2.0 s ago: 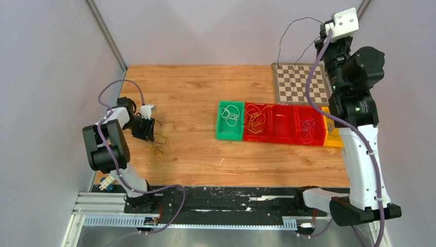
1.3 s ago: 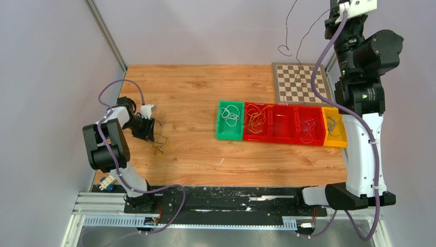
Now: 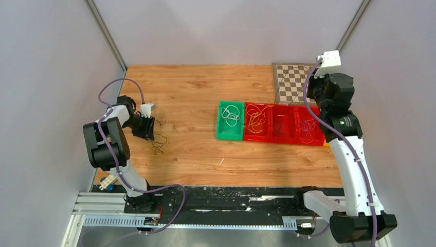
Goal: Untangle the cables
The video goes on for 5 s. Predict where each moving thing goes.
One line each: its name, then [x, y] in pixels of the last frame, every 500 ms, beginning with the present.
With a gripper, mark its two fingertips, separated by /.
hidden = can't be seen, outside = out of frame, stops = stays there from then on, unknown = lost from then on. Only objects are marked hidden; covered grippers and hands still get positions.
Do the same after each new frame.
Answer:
long dark cable: [286, 115] [283, 121] [282, 125] stops
thin dark brown cable: [159, 136] [159, 136] [159, 136] [159, 136] [159, 136] [159, 136] [159, 137] [161, 143] [162, 145] [177, 133] [181, 119]
thin yellow cable: [158, 147] [158, 147] [158, 147] [158, 147] [158, 147] [158, 147] [159, 148] [164, 149] [164, 151] [175, 144] [181, 132]
robot's left gripper: [148, 138]/[154, 139] [148, 138]/[154, 139] [148, 138]/[154, 139] [148, 138]/[154, 139] [148, 138]/[154, 139] [149, 138]/[152, 139] [162, 145]/[162, 145] [173, 136]/[178, 140] [166, 142]/[173, 153] [178, 133]/[178, 133] [186, 122]/[186, 122]
robot's right gripper: [312, 78]/[312, 78] [316, 91]/[317, 91] [307, 115]/[308, 115] [294, 117]/[295, 117] [285, 122]/[286, 122] [281, 108]/[295, 107] [265, 116]/[281, 109] [236, 127]/[245, 113] [228, 129]/[236, 115] [209, 130]/[215, 113] [178, 132]/[181, 123]

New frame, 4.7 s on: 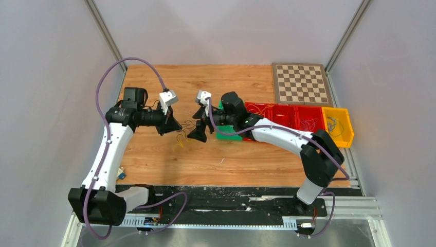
thin dark brown cable: [184, 128] [179, 111] [166, 85] [172, 95] [171, 94] [168, 89] [164, 84] [160, 83] [155, 82] [166, 78] [215, 88]
thin yellow cable: [181, 141] [182, 124] [181, 122] [171, 115] [171, 116] [175, 112] [181, 106] [189, 124] [197, 143] [201, 151] [202, 151]
robot's left gripper: [182, 128]/[182, 128] [176, 104]/[176, 104] [167, 84]/[167, 84] [167, 83]/[167, 83] [166, 84]/[166, 84] [162, 74]/[162, 74] [159, 73]/[159, 73] [157, 73]/[157, 73] [153, 65]/[153, 65] [158, 61]/[158, 61] [217, 83]/[217, 83]
robot's right gripper: [188, 135]/[194, 117] [183, 136]/[184, 133] [191, 148]/[193, 141] [177, 125]/[183, 106] [172, 120]/[173, 118] [188, 142]/[190, 138] [178, 130]/[183, 119] [165, 111]/[172, 101] [184, 132]/[185, 132] [192, 148]/[197, 135] [258, 111]/[272, 96]

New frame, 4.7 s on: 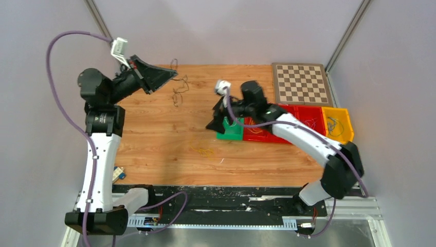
thin dark brown cable: [178, 85] [240, 89] [261, 90] [267, 92] [286, 98] [290, 113] [283, 126] stops
thin yellow cable: [202, 151] [202, 151] [202, 151] [202, 151] [202, 151] [202, 151] [202, 151] [202, 151] [202, 152] [212, 138] [241, 113]
robot's left gripper: [177, 71]/[177, 71] [240, 86]/[240, 86] [263, 87]/[263, 87] [254, 78]/[255, 83] [210, 63]/[216, 69] [202, 73]/[209, 78] [186, 99]/[195, 103] [172, 110]/[183, 114] [161, 109]/[174, 110] [158, 113]/[172, 115] [164, 108]/[175, 111]
robot's right gripper: [206, 127]/[213, 110] [262, 116]/[276, 99] [257, 101]/[265, 88] [270, 96]/[271, 95] [299, 87]/[300, 87] [288, 112]/[289, 112] [279, 122]/[283, 120] [256, 125]/[267, 109] [202, 161]/[206, 144] [201, 150]/[201, 149] [230, 101]/[230, 100]

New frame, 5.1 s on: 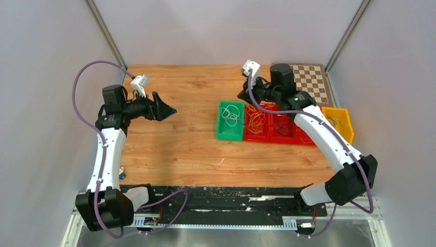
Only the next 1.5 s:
thin yellow cable: [251, 108] [255, 117] stops
robot's right gripper: [237, 98]/[237, 97] [249, 114]/[249, 114] [252, 117]/[253, 117] [249, 111]/[259, 104]

